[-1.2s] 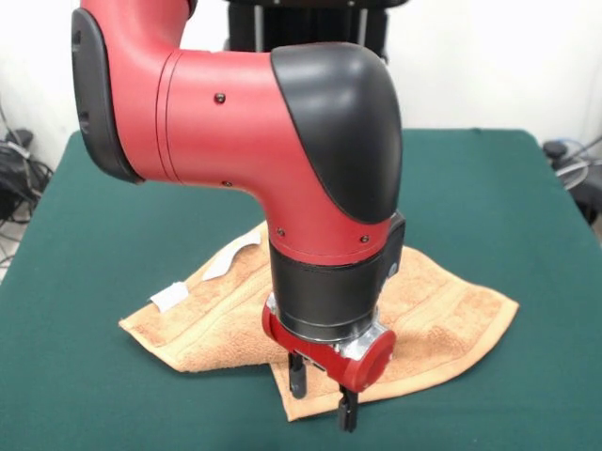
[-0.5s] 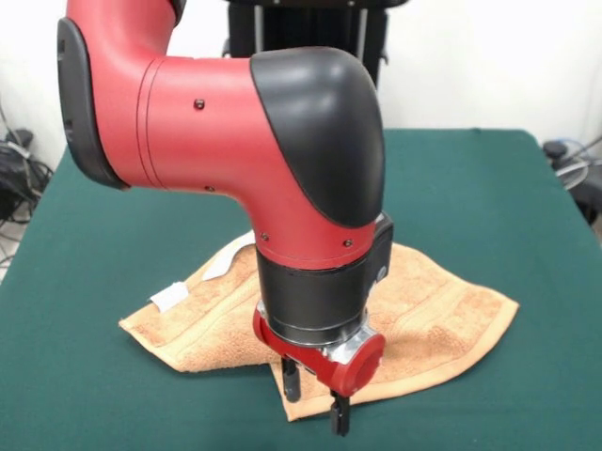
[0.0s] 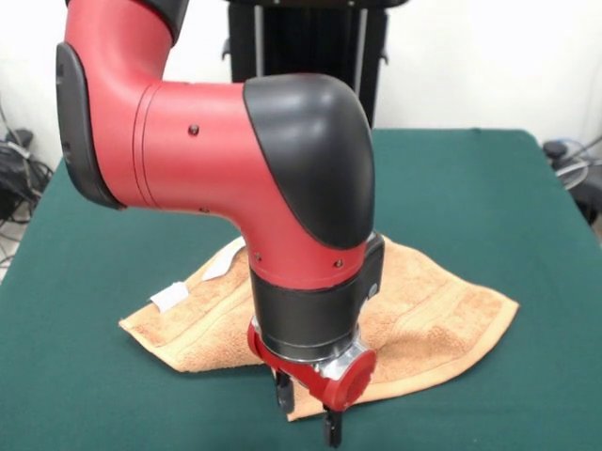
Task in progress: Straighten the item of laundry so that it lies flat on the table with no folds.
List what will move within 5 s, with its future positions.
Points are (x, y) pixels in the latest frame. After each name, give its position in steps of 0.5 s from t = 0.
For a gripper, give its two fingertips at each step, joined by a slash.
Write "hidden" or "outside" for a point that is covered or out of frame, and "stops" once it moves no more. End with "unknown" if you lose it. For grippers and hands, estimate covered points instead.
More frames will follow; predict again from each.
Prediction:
gripper: (329, 445)/(294, 420) (331, 445)/(297, 421) (333, 430)/(300, 406) (321, 425)/(290, 402) (284, 425)/(255, 402) (287, 423)/(256, 403) (290, 425)/(259, 405) (294, 426)/(262, 405) (303, 424)/(271, 404) (347, 422)/(311, 403) (365, 423)/(328, 404)

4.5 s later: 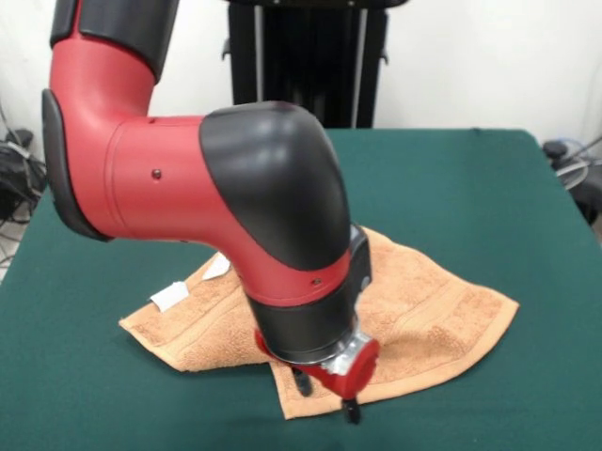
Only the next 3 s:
gripper: (349, 422)/(313, 403) (365, 423)/(328, 404) (359, 423)/(323, 404) (351, 437)/(316, 417) (329, 433)/(319, 426) (322, 431)/(322, 431) (318, 448)/(318, 448)

